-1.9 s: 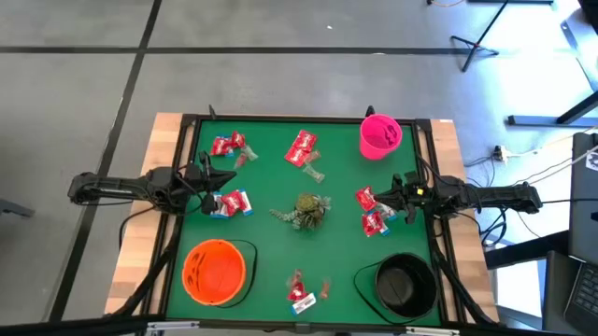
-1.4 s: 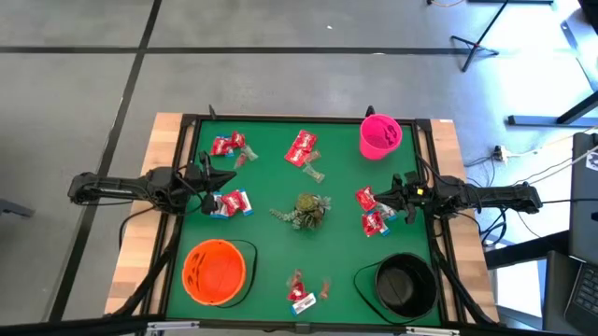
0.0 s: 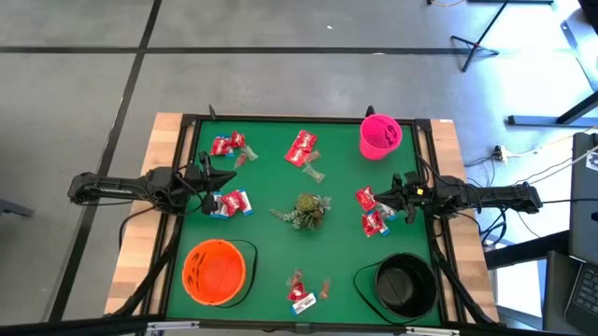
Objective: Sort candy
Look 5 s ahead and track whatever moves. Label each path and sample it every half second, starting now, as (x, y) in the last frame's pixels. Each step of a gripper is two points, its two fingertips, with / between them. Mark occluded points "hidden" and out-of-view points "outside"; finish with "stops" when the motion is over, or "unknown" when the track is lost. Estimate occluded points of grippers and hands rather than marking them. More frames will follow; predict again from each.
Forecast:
robot's left gripper: (237, 174)/(237, 174) (211, 158)/(211, 158) (223, 164)/(223, 164) (242, 165)/(242, 165) (244, 143)/(244, 143) (246, 136)/(250, 144) (237, 159)/(242, 167) (237, 171)/(241, 180) (227, 195)/(231, 203) (229, 200)/(232, 208) (235, 201)/(235, 201)

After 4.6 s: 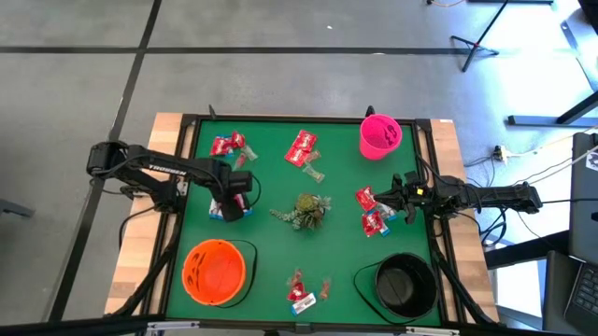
red candy packet: (234, 203) (237, 199) (235, 211) (216, 253) (214, 258) (215, 264) (216, 270) stops
robot's left gripper: (229, 201)/(232, 208) (236, 198)/(236, 198) (234, 215)/(234, 215) (217, 254)/(217, 254) (216, 260)/(216, 261) (212, 248)/(213, 258) (223, 231)/(224, 241) (232, 208)/(233, 219) (241, 200)/(243, 211) (258, 194)/(259, 205) (265, 180)/(265, 191)
robot's right gripper: (374, 199)/(374, 199) (374, 199)/(374, 199) (374, 199)/(374, 199) (374, 199)/(374, 199) (374, 199)/(374, 199) (374, 199)/(374, 199) (379, 183)/(379, 183) (391, 168)/(391, 168) (379, 166)/(379, 165) (386, 172)/(388, 167) (397, 182)/(402, 177)

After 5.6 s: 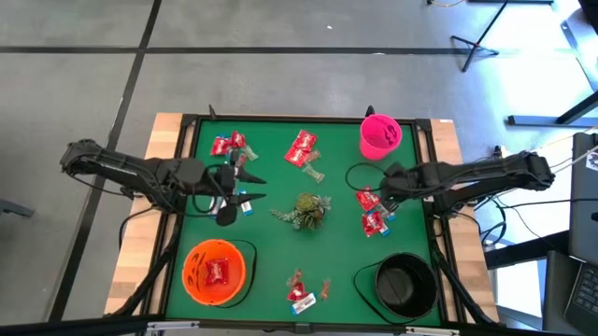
robot's right gripper: (392, 190)/(398, 185) (394, 200)/(400, 196) (388, 204)/(394, 201) (391, 200)/(391, 199) (386, 189)/(386, 189) (387, 151)/(387, 151) (384, 131)/(384, 131) (392, 121)/(393, 121) (377, 136)/(381, 133) (379, 190)/(382, 186) (384, 214)/(387, 210)

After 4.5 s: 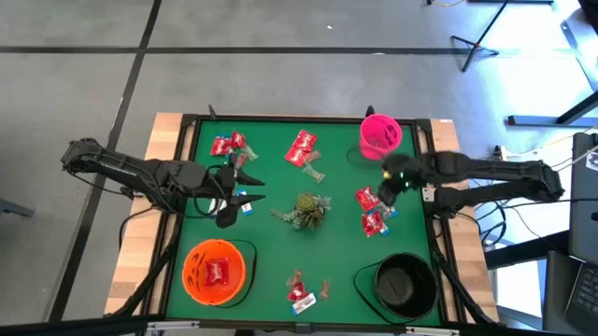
clear-wrapped candy: (381, 209) (381, 209) (381, 209) (381, 208) (380, 204) (380, 181) (382, 156) (383, 136) (380, 137) stops
robot's right gripper: (379, 190)/(382, 186) (384, 214)/(387, 210) (386, 216)/(389, 212) (386, 215)/(387, 213) (379, 210)/(379, 210) (376, 181)/(376, 181) (379, 155)/(379, 155) (386, 141)/(386, 141) (385, 140)/(387, 140) (380, 166)/(383, 163) (388, 205)/(391, 202)

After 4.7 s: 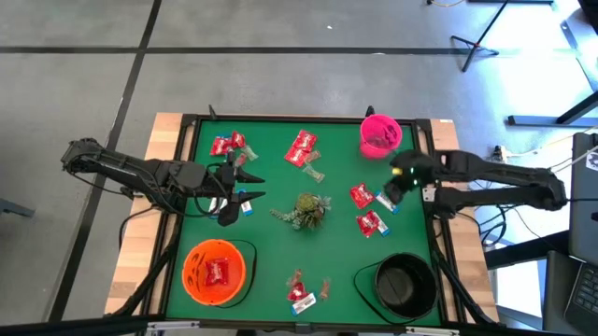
white and blue candy bar: (386, 202) (386, 202) hidden hidden hidden (382, 200) (377, 197) (369, 206) (366, 217) (376, 235) (388, 256)
robot's left gripper: (265, 182)/(265, 193) (265, 183)/(265, 193) (265, 183)/(265, 193) (265, 183)/(265, 193) (265, 183)/(265, 193) (265, 183)/(265, 194) (265, 183)/(265, 194) (265, 183)/(265, 194) (287, 200)/(285, 212) stops
robot's right gripper: (385, 189)/(388, 186) (391, 211)/(396, 205) (387, 209)/(395, 200) (386, 211)/(394, 202) (387, 210)/(393, 205) (384, 207)/(389, 203) (379, 204)/(382, 200) (373, 215)/(374, 210) (371, 226)/(370, 220) (385, 256)/(383, 251) (405, 281)/(404, 276)

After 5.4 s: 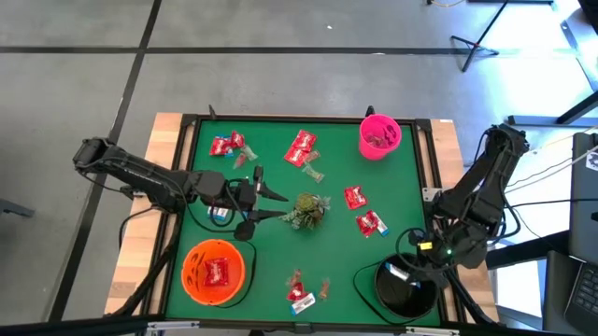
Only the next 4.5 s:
white and blue candy bar: (397, 272) (397, 272) (397, 272) (399, 272) (403, 273) (405, 275) (399, 281) (391, 287) stops
robot's right gripper: (408, 281)/(407, 277) (408, 282)/(407, 276) (408, 282)/(407, 276) (408, 282)/(408, 276) (417, 283)/(417, 277) (418, 284)/(418, 278) (419, 288)/(417, 276) (398, 260)/(396, 248) (390, 235)/(390, 221) (389, 219)/(390, 205)

